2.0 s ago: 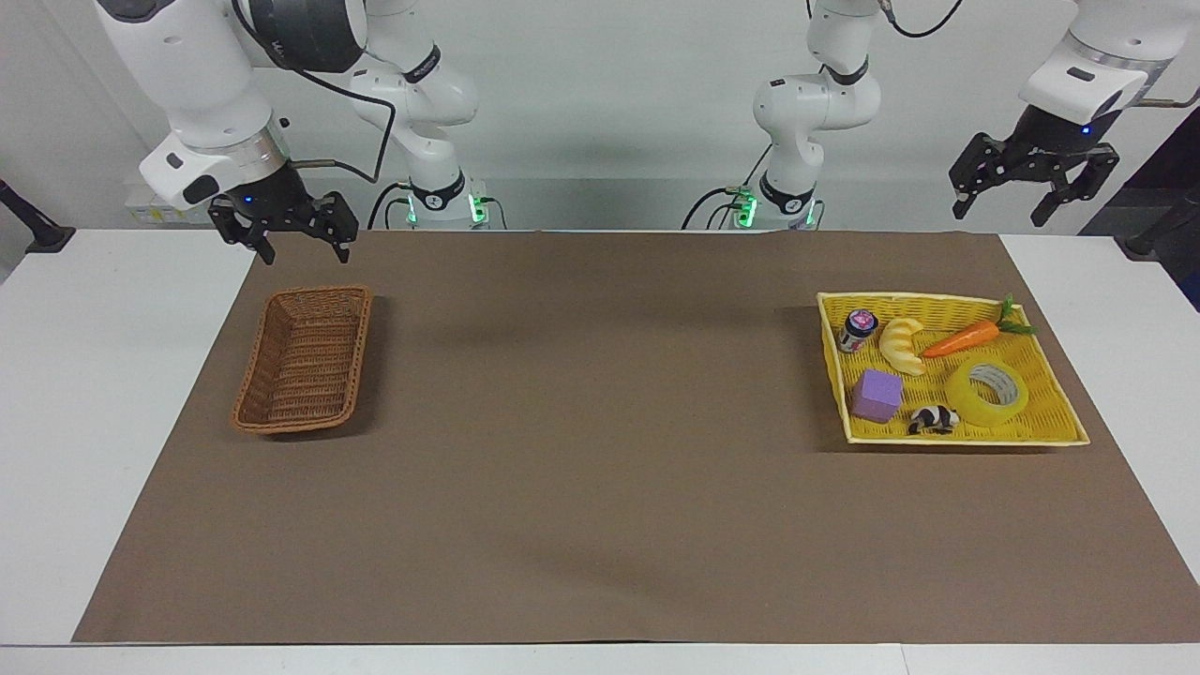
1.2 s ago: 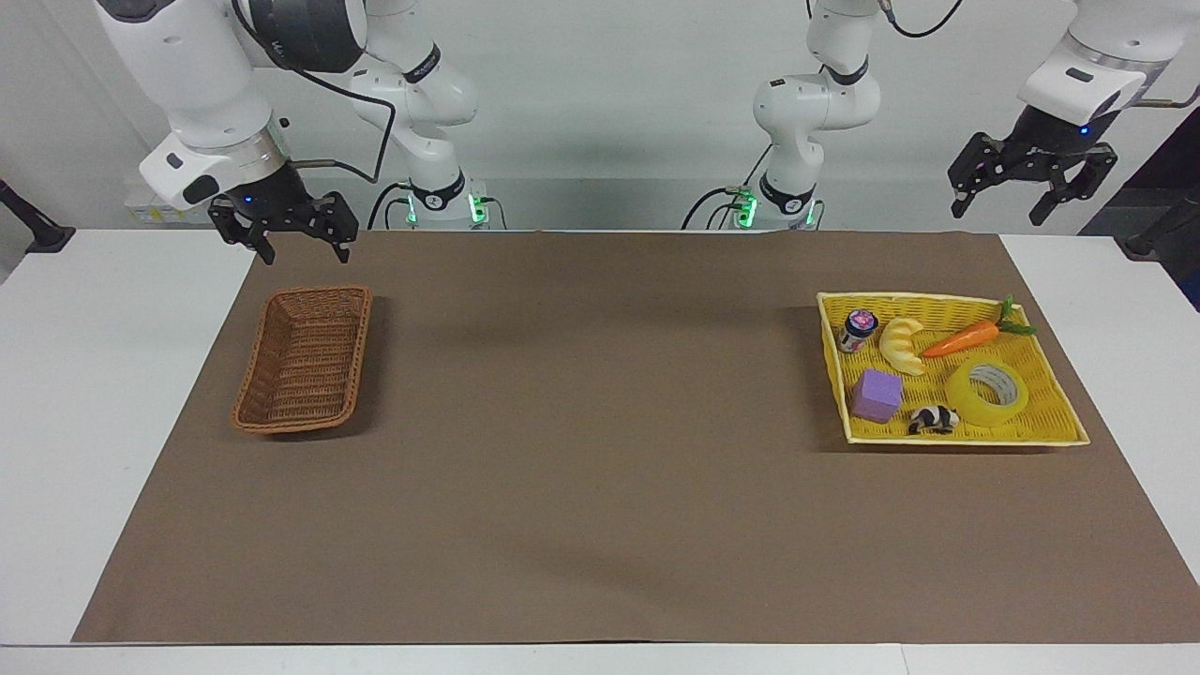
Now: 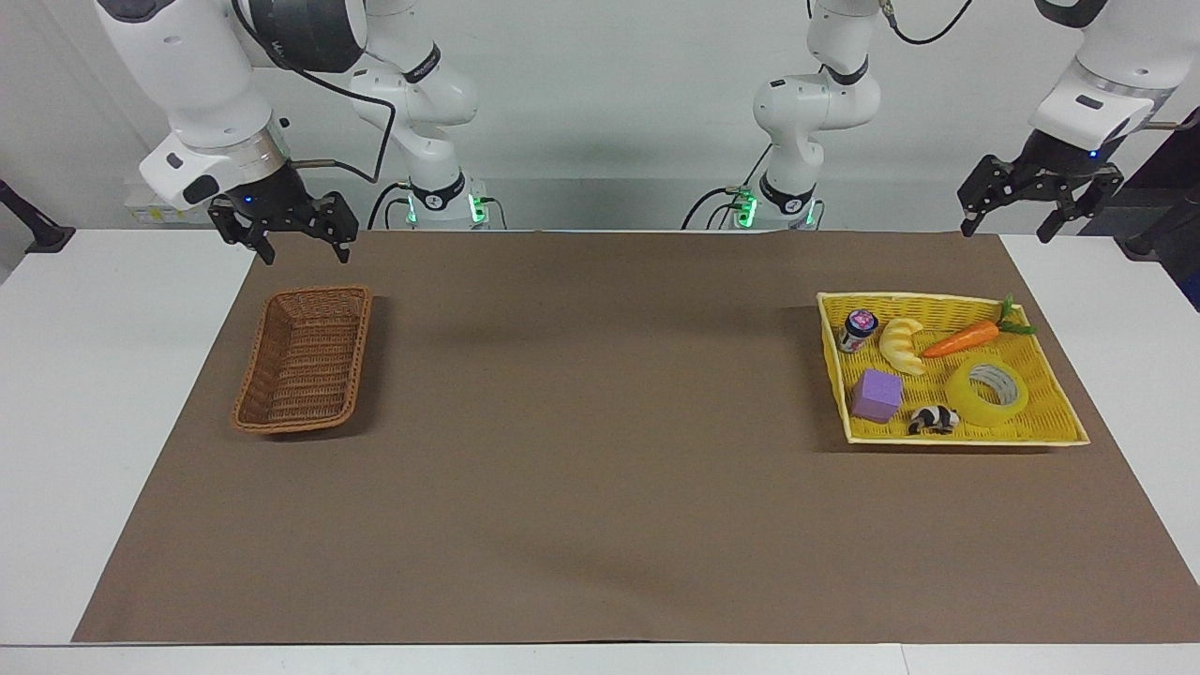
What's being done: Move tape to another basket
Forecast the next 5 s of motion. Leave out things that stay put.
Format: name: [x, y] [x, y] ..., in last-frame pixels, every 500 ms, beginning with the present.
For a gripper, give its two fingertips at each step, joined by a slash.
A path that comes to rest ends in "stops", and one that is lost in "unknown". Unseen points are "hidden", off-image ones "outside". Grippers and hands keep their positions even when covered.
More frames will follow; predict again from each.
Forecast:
yellow tape roll: [986, 392] [986, 392] [986, 392] [986, 392] [986, 392] [986, 391] [976, 378] [950, 357] [849, 370] [743, 367] [652, 348]
robot's left gripper: [969, 231]/[1041, 236] [1012, 279]/[1080, 284] [1022, 343]/[1086, 348] [1004, 389]/[1061, 395] [985, 395]/[1039, 402] [995, 400]/[1018, 404] [1010, 395]/[1022, 397] [975, 369]/[988, 372] [874, 382]/[887, 385] [757, 376]/[769, 377] [663, 355]/[674, 355]
robot's right gripper: [273, 258]/[342, 257] [273, 258]/[342, 257] [273, 258]/[342, 257] [273, 258]/[342, 257] [273, 258]/[342, 257] [273, 258]/[342, 257] [275, 256]/[344, 255] [276, 256]/[345, 254] [284, 257]/[352, 254] [342, 271]/[404, 260] [439, 303]/[492, 280]

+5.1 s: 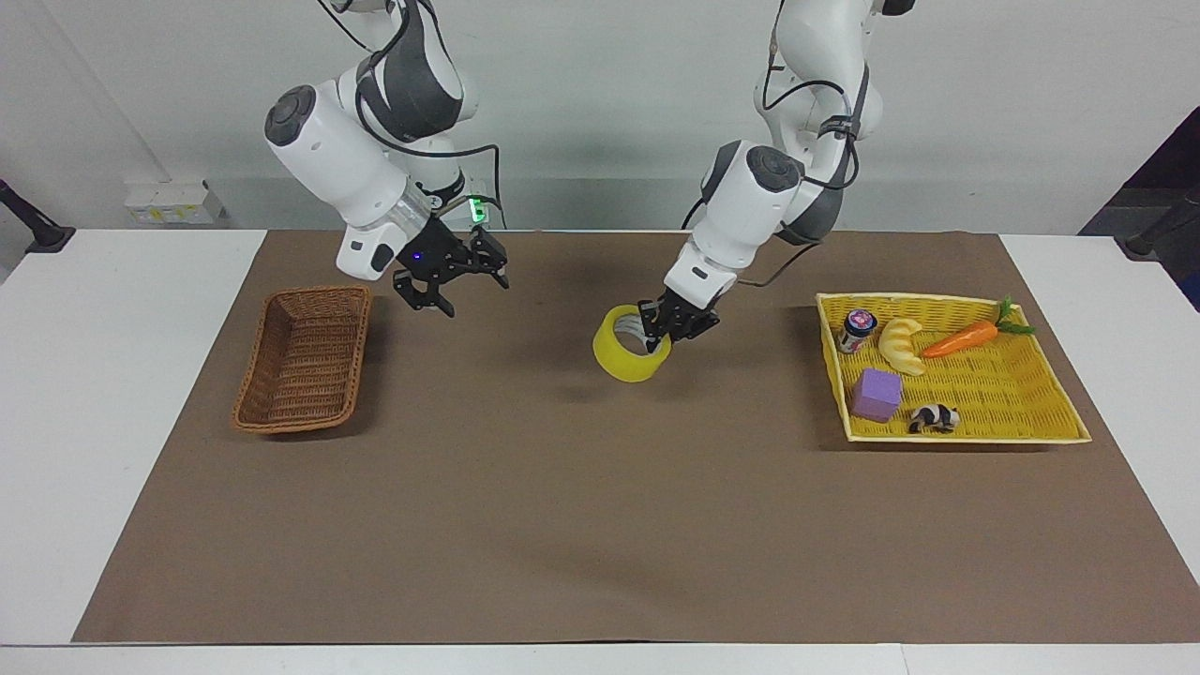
yellow tape roll: [632, 343] [584, 326] [567, 315] [565, 313] [566, 314] [569, 314] [568, 317] [534, 309] [486, 294] [421, 296] [358, 306]
robot's left gripper: [649, 351]/[661, 352] [600, 335]/[610, 337] [584, 325]/[594, 327] [581, 323]/[592, 325] [581, 324]/[592, 326] [575, 324]/[600, 328] [611, 329]/[657, 333] [743, 339]/[796, 344] [896, 317]/[962, 324] [955, 255]/[1026, 262] [953, 240]/[1023, 249]
robot's right gripper: [453, 311]/[503, 285] [489, 331]/[529, 298] [510, 339]/[546, 306] [524, 344]/[560, 313] [544, 339]/[565, 320] [547, 338]/[569, 320] [547, 339]/[569, 322] [507, 335]/[530, 319] [462, 313]/[489, 300] [397, 313]/[429, 307] [308, 313]/[341, 313]

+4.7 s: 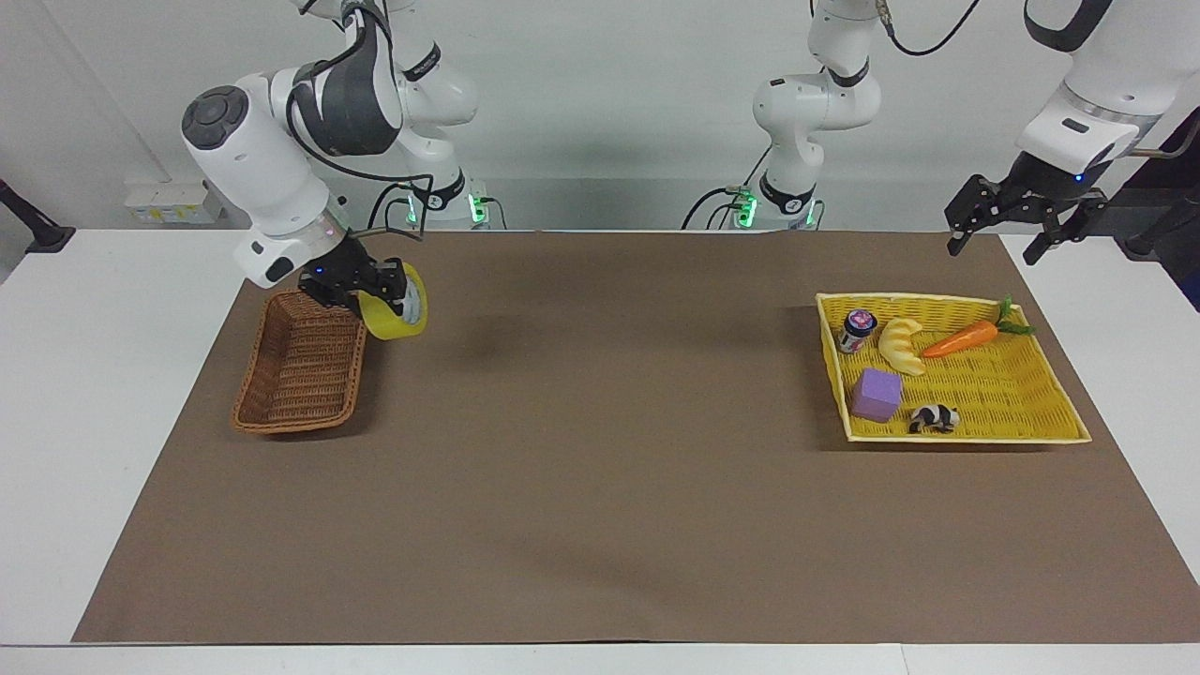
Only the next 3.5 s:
yellow tape roll: [392, 300] [338, 310] [300, 319] [308, 331] stops
robot's right gripper: [364, 315]/[397, 311] [286, 315]/[318, 318] [269, 326]/[299, 330] [269, 334]/[312, 339] [250, 334]/[309, 336] [285, 324]/[350, 327] [293, 259]/[362, 260] [287, 231]/[356, 232]

